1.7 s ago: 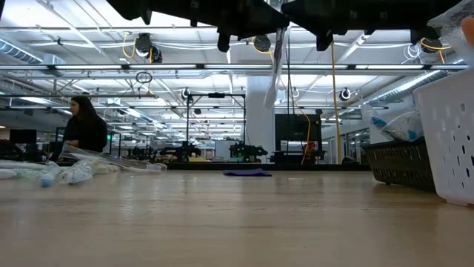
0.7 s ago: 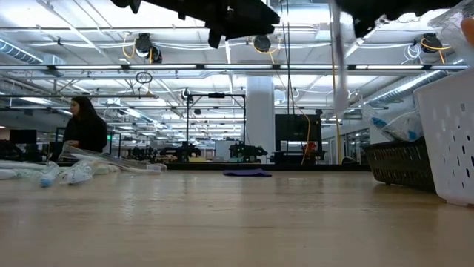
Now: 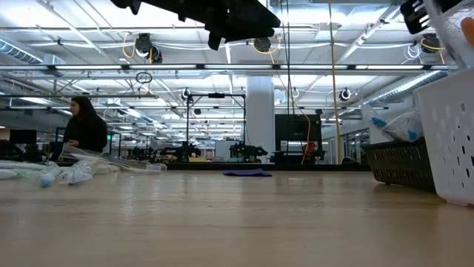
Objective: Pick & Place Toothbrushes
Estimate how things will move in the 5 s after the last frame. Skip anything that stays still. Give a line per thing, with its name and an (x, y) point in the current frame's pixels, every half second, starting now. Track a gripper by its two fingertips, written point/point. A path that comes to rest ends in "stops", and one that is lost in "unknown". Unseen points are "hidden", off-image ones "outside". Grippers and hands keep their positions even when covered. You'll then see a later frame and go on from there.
robot's left gripper: (274, 31)/(279, 22) (273, 32)/(279, 24) (273, 33)/(279, 24) (273, 33)/(279, 24) (272, 36)/(278, 28) (272, 36)/(278, 28) (272, 37)/(278, 29) (271, 38)/(277, 30) (271, 38)/(277, 31) (263, 51)/(269, 44) (157, 106)/(164, 106)
robot's right gripper: outside (456, 43)/(454, 43) (460, 49)/(458, 50) (466, 52)/(464, 53) (473, 53)/(472, 53) outside outside outside outside outside (334, 34)/(323, 39)

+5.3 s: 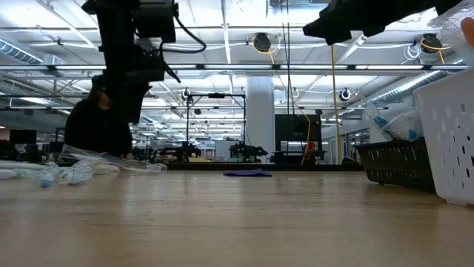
wrapped dark gray toothbrush: (113, 161) (112, 161) (113, 159) (125, 145) (137, 132) (176, 91) (228, 37) (260, 27) (273, 32) (300, 31) (333, 28)
robot's left gripper: (129, 123)/(136, 124) (110, 147)/(116, 149) (99, 167)/(103, 171) (101, 169)/(101, 169) (123, 151)/(123, 151) (180, 101)/(180, 100) (238, 35)/(239, 35) (273, 21)/(274, 20) (286, 28)/(286, 27) (283, 31)/(288, 26) (278, 32)/(283, 26)
robot's right gripper: (312, 29)/(303, 35) (317, 20)/(306, 28) (317, 22)/(306, 29) (319, 28)/(308, 35) (319, 27)/(308, 34) (308, 26)/(299, 34) (287, 14)/(283, 22) outside/(279, 5) (281, 2)/(279, 6) (282, 8)/(282, 9) (317, 2)/(317, 2)

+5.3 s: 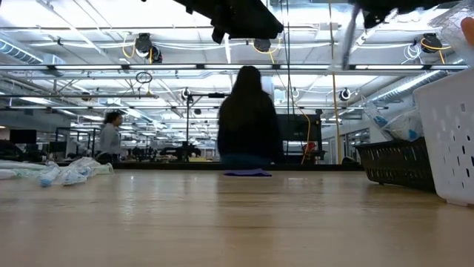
wrapped dark gray toothbrush: (352, 26) (387, 35) (423, 43) (444, 48) hidden hidden hidden hidden hidden hidden hidden
robot's left gripper: (277, 34)/(282, 28) (277, 34)/(282, 29) (276, 36)/(282, 30) (274, 42)/(280, 36) (270, 49)/(276, 43) (269, 51)/(275, 46) (269, 52)/(275, 47) (269, 52)/(275, 47) (269, 52)/(275, 47) (266, 55)/(273, 49) (191, 92)/(198, 91)
robot's right gripper: outside (398, 15)/(396, 16) (425, 31)/(423, 31) (471, 42)/(468, 43) outside outside outside outside outside/(469, 58) outside/(379, 2) (289, 34)/(286, 39)

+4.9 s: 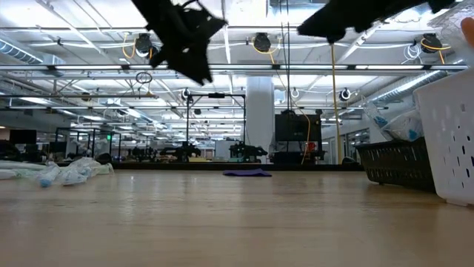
wrapped green toothbrush: (68, 170) (68, 170) (68, 170) (68, 170) (68, 170) (69, 169) (76, 155) (115, 143) (163, 123) (183, 108) (189, 101)
wrapped orange and white toothbrush: (87, 168) (87, 168) (87, 168) (88, 168) (91, 169) (103, 168) (123, 148) (156, 119) (191, 88) (208, 65) (211, 53)
wrapped blue toothbrush: (49, 175) (49, 175) (49, 175) (49, 175) (46, 175) (30, 176) stops
wrapped blue toothbrush: (75, 175) (75, 175) (75, 175) (75, 175) (76, 176) (87, 176) (91, 174) stops
robot's left gripper: (207, 85)/(215, 82) (133, 108)/(141, 110) (92, 124)/(100, 127) (85, 148)/(95, 150) (88, 167)/(99, 167) (97, 171)/(98, 171) (113, 151)/(113, 151) (145, 122)/(145, 122) (179, 99)/(179, 99) (193, 75)/(193, 75) (196, 65)/(196, 65)
robot's right gripper: (304, 26)/(299, 31) (268, 55)/(267, 59) (268, 54)/(267, 59) (269, 55)/(268, 59) (272, 57)/(271, 61) (272, 57)/(271, 61) (275, 65)/(273, 69) (276, 66)/(274, 71) (269, 65)/(269, 69) (248, 58)/(246, 66) (236, 36)/(234, 45)

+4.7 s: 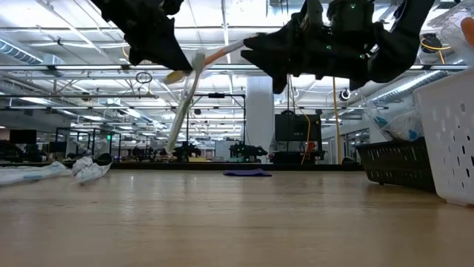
wrapped green toothbrush: (185, 104) (192, 99) (193, 98) (194, 96) (216, 142) (233, 178) stops
wrapped orange and white toothbrush: (211, 58) (211, 49) (210, 46) (210, 43) (216, 43) (238, 39) (340, 22) (415, 11) hidden hidden hidden
robot's left gripper: (192, 72)/(192, 72) (196, 66)/(196, 65) (195, 64)/(196, 64) (195, 64)/(195, 64) (179, 83)/(180, 82) (167, 93)/(169, 92) (166, 100)/(168, 99) (170, 97)/(173, 96) (174, 94)/(177, 92) stops
robot's right gripper: (245, 47)/(243, 56) (235, 32)/(232, 41) (233, 34)/(231, 43) (230, 22)/(230, 23) (229, 27)/(229, 28) (249, 10)/(249, 11) outside outside outside outside outside

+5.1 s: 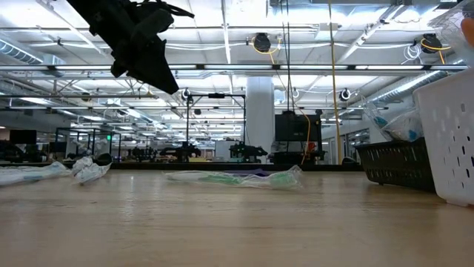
wrapped orange toothbrush: (467, 41) (467, 41) (446, 59) (416, 85) stops
robot's left gripper: (176, 92)/(179, 91) (176, 92)/(179, 91) (176, 92)/(179, 91) (197, 76)/(199, 73) (217, 127)/(218, 127) (210, 176)/(209, 177) (222, 156)/(221, 156) (193, 178)/(190, 179) (207, 168)/(205, 169) (208, 167)/(203, 171) (202, 180)/(197, 186)
robot's right gripper: outside outside outside outside (406, 12)/(381, 24) (389, 21)/(369, 31) (389, 24)/(370, 32) (390, 27)/(371, 35) (390, 27)/(371, 35) (388, 29)/(369, 36) (382, 33)/(365, 40)

